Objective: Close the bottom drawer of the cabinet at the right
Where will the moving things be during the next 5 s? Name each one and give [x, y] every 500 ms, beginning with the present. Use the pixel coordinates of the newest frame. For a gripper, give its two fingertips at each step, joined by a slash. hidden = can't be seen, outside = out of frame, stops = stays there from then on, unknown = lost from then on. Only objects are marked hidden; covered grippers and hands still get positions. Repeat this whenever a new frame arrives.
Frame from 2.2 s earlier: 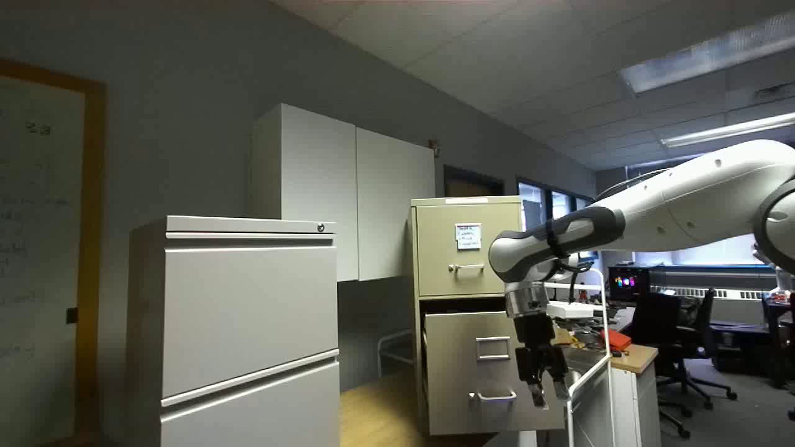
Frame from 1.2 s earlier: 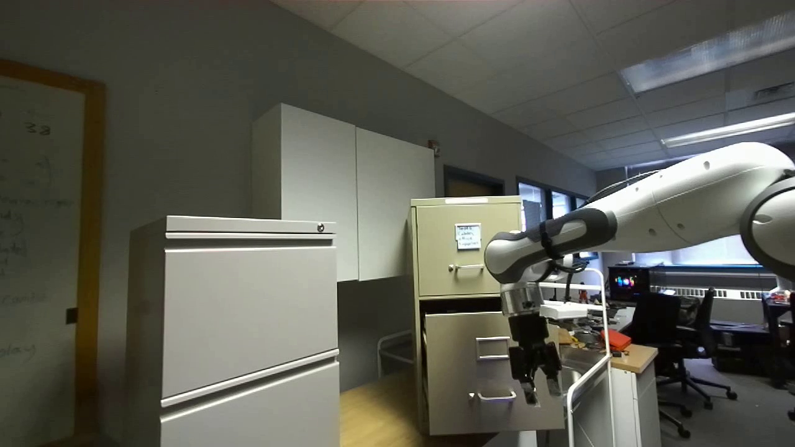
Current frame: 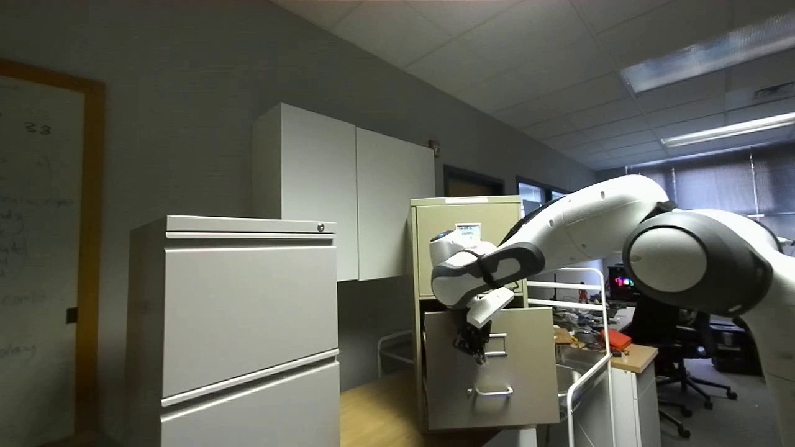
beige cabinet drawer: [491, 369] [483, 359] [482, 355] [480, 353] stops
gripper: [483, 360]/[482, 362] [490, 347]/[489, 347] [493, 346]/[492, 346] [493, 344]/[493, 344] [499, 343]/[499, 343] [498, 338]/[498, 339] [497, 338]/[497, 339] [496, 338]/[495, 338] [496, 338]/[495, 338] [494, 339]/[494, 339] [485, 332]/[484, 332]

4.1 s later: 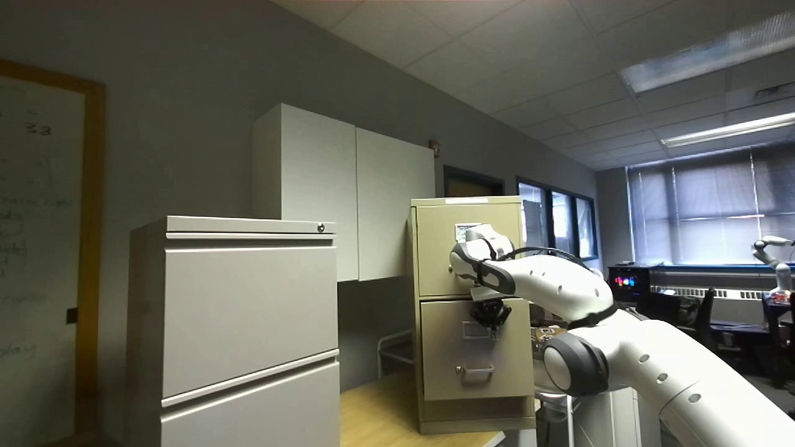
gripper: [496, 338]/[495, 338] [493, 339]/[493, 339] [485, 332]/[484, 332] [484, 331]/[483, 331] [485, 332]/[485, 332] [487, 331]/[487, 331] [488, 331]/[487, 331] [489, 331]/[481, 333] [479, 330]/[455, 338] [475, 339]/[463, 348] [445, 339]/[444, 339]

